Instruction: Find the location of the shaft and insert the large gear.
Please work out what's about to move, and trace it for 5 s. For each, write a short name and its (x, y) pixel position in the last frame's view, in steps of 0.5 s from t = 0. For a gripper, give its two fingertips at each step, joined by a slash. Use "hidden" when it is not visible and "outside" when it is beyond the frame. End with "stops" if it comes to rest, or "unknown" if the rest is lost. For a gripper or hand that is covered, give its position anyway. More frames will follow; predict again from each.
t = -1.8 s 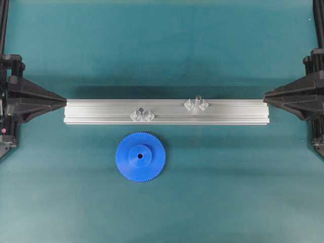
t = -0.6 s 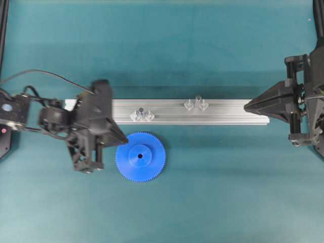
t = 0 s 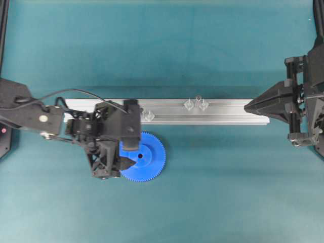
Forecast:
large blue gear: (140, 157) (140, 157) (140, 157) (140, 157) (140, 157) (140, 157) (140, 157) (142, 157) (155, 135) (175, 114) (196, 105)
left gripper: (138, 135)/(136, 162) (142, 139)/(140, 167) (143, 140)/(141, 168) (142, 143)/(140, 169) (142, 145)/(140, 169) (142, 145)/(140, 169) (142, 145)/(140, 169) (143, 144)/(141, 168) (156, 122)/(153, 146) (176, 101)/(172, 125) (197, 92)/(193, 116)
right gripper: (244, 107)/(244, 109) (247, 109)/(247, 111) (254, 108)/(254, 110) (258, 107)/(258, 110) (262, 107)/(262, 109) (264, 106)/(264, 109) (265, 106)/(265, 109) (266, 106)/(266, 109) (270, 106)/(270, 108) (272, 105)/(272, 108) (273, 105)/(273, 107)

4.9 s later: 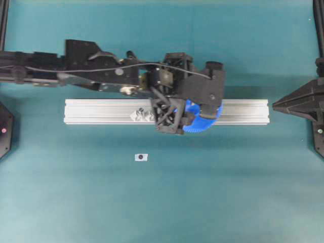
large blue gear: (195, 105) (197, 103) (199, 101) (200, 100) (200, 99) (200, 98) (199, 98) (199, 97) (198, 99) (197, 102) (197, 102)
left gripper: (197, 92)/(193, 116) (199, 90)/(195, 114) (201, 88)/(198, 112) (202, 87)/(198, 111) (203, 85)/(199, 110) (203, 84)/(198, 108) (203, 84)/(197, 107) (202, 83)/(196, 107) (201, 83)/(196, 108) (200, 83)/(196, 110) (200, 85)/(195, 113)

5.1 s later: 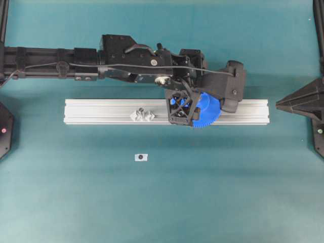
left gripper: (200, 85)/(196, 113) (197, 83)/(194, 111) (186, 79)/(183, 107) (169, 79)/(171, 109) (156, 81)/(159, 109) (143, 86)/(145, 115) (128, 92)/(128, 122) (106, 97)/(105, 127) (89, 98)/(87, 127) (71, 97)/(69, 126) (63, 98)/(60, 127)
right gripper: (276, 104)/(276, 106) (277, 104)/(277, 106) (281, 105)/(281, 107) (281, 103)/(281, 106) (281, 101)/(281, 104) (280, 101)/(280, 103) (280, 100)/(280, 102) (282, 95)/(282, 98) (282, 96)/(282, 98) (283, 98)/(283, 100) (283, 98)/(283, 101)

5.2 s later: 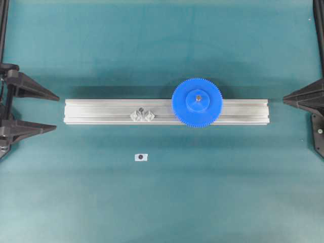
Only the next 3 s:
left gripper: (60, 99)/(57, 127) (56, 99)/(53, 128) (50, 103)/(46, 130) (50, 109)/(47, 134) (51, 114)/(48, 138) stops
right gripper: (283, 99)/(283, 101) (281, 98)/(281, 101) (279, 102)/(279, 105) (278, 106)/(278, 108) (276, 109)/(276, 112) stops

